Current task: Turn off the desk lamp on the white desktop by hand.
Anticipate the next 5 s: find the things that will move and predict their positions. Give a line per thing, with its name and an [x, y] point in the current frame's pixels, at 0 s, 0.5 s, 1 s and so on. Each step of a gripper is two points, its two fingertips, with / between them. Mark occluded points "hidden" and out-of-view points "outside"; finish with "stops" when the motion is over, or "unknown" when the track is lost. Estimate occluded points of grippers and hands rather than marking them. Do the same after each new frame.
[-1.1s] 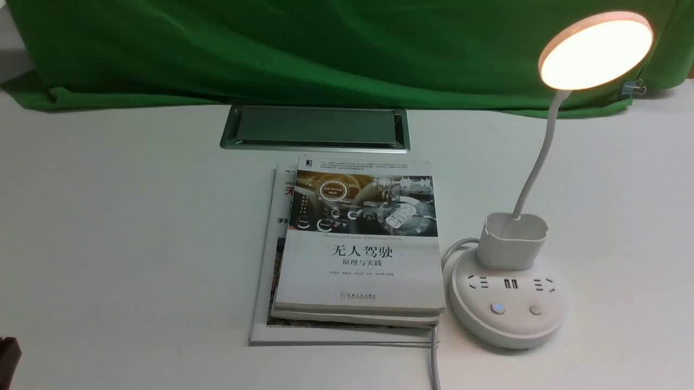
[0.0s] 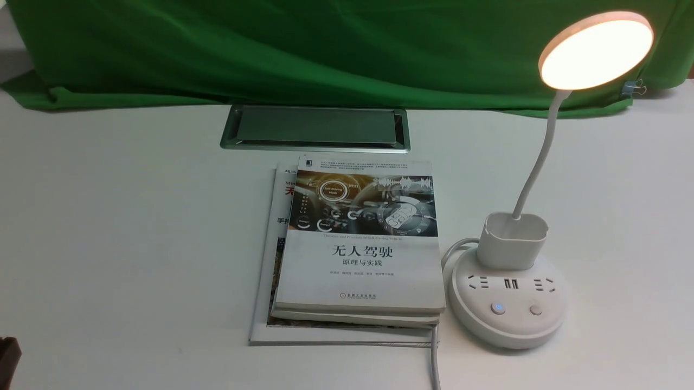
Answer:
robot's right gripper: outside outside outside [562, 303]/[565, 302] [535, 298]/[537, 297] [531, 296]/[534, 295] [543, 292]/[546, 291] [533, 293]/[536, 292] [533, 302]/[535, 302] [535, 288]/[538, 287] [534, 307]/[536, 306]

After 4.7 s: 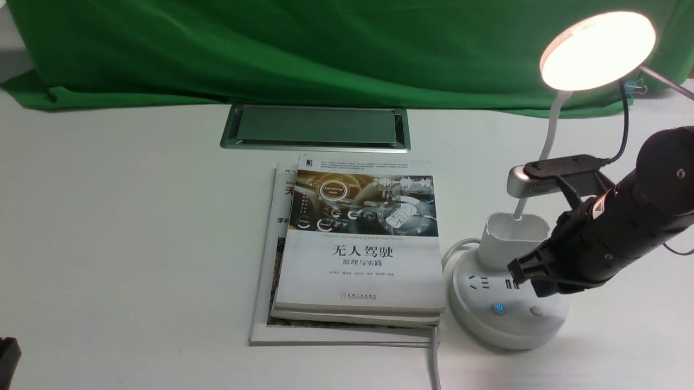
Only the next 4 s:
robot's right gripper: [538, 287]/[541, 286] [532, 307]/[535, 306] [538, 281]/[541, 280] [595, 267]/[598, 266] [679, 305]/[683, 304] outside outside stops

